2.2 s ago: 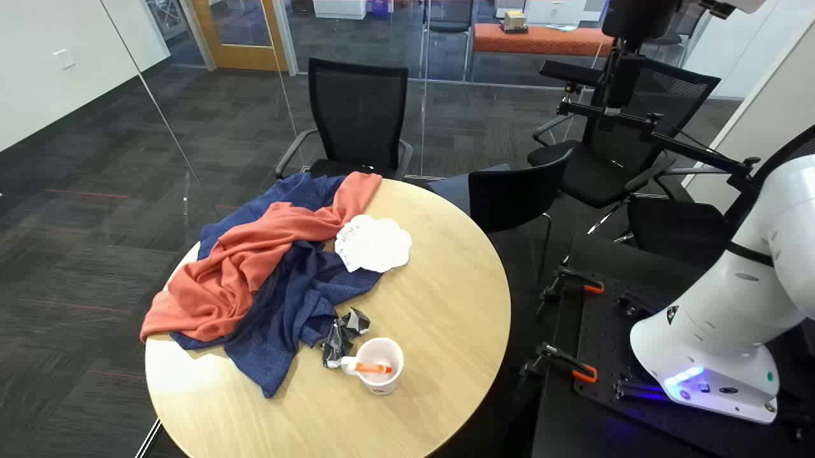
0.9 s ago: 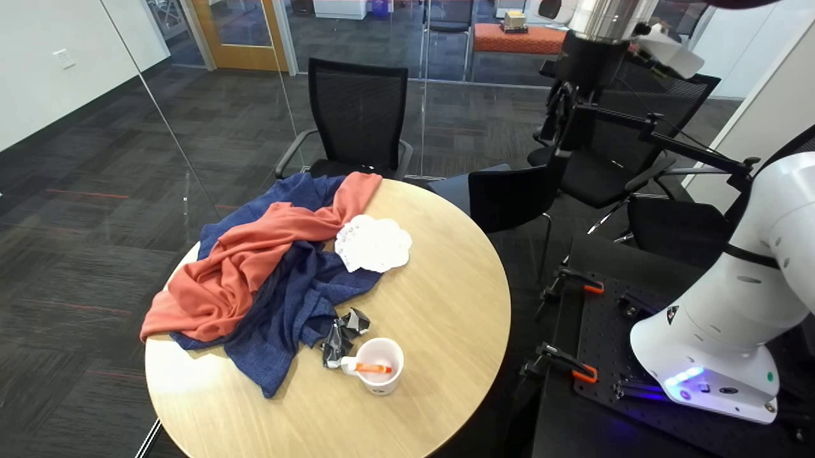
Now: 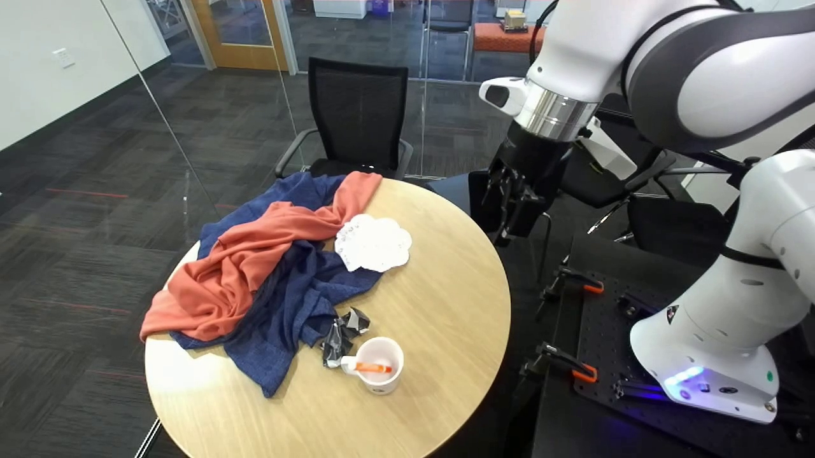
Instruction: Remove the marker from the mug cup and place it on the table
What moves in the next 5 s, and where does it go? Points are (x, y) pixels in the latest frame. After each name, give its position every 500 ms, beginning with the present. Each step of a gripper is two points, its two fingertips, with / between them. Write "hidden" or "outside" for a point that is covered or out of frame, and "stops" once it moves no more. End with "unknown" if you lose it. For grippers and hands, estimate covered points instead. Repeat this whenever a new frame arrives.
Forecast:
gripper: (486, 206)/(497, 243) (484, 206)/(494, 242) (450, 228)/(462, 270) (425, 276)/(438, 322) (400, 297)/(409, 342) (387, 310)/(395, 355) (387, 313)/(397, 358) (390, 316)/(401, 359) (382, 318)/(393, 360) (376, 331)/(383, 355) (372, 344)/(378, 364)

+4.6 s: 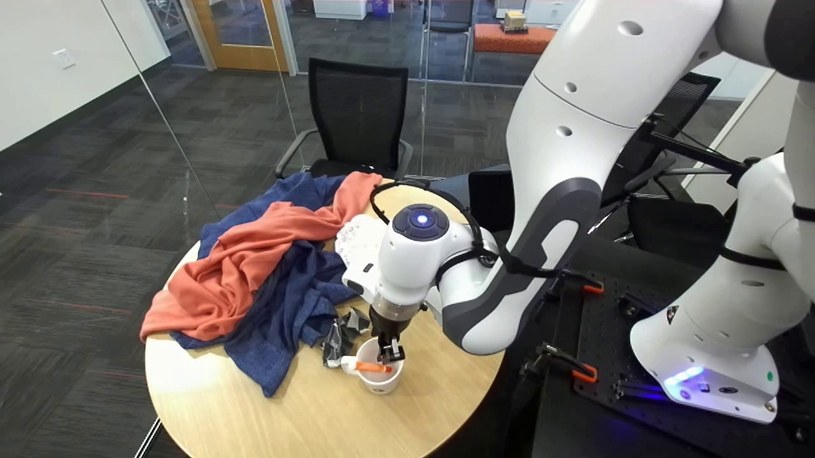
orange marker: (369, 368) (369, 368) (369, 368) (366, 367) (365, 360) (370, 323) (379, 262) (394, 248) (408, 264) (419, 273) (429, 283)
gripper: (376, 333)/(382, 356) (372, 346)/(377, 366) (367, 355)/(372, 374) (362, 363)/(365, 372) (361, 356)/(363, 364) (365, 319)/(366, 328) (374, 253)/(373, 261) (391, 242)/(389, 249) (404, 260)/(402, 266) (414, 269)/(412, 275) (428, 274)/(425, 279)

